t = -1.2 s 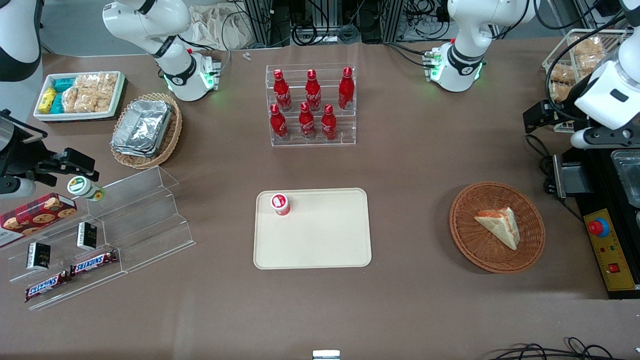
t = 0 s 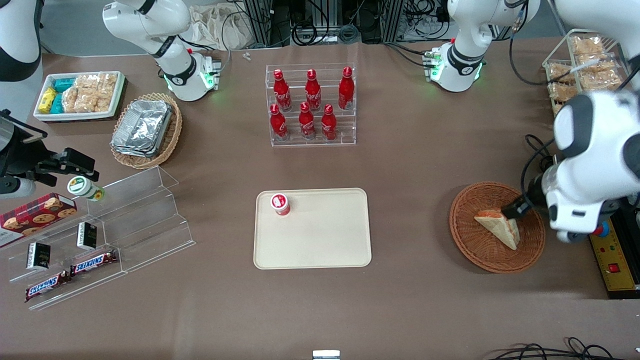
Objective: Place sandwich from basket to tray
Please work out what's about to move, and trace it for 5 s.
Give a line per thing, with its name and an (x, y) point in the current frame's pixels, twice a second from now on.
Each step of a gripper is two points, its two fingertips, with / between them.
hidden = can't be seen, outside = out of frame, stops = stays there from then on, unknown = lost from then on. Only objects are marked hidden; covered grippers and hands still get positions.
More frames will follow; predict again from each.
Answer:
triangular sandwich: (500, 225) (500, 225) (500, 225) (500, 225) (504, 216) (498, 202) (426, 205) (366, 218) (357, 231) stops
gripper: (507, 212)/(533, 191) (494, 238)/(510, 216) (504, 237)/(519, 214) (497, 236)/(512, 213) (498, 230)/(505, 220) (505, 197)/(511, 194) (424, 197)/(430, 197) (366, 207)/(372, 207) (356, 222)/(362, 223) (353, 223)/(375, 223) (415, 186)/(452, 184)

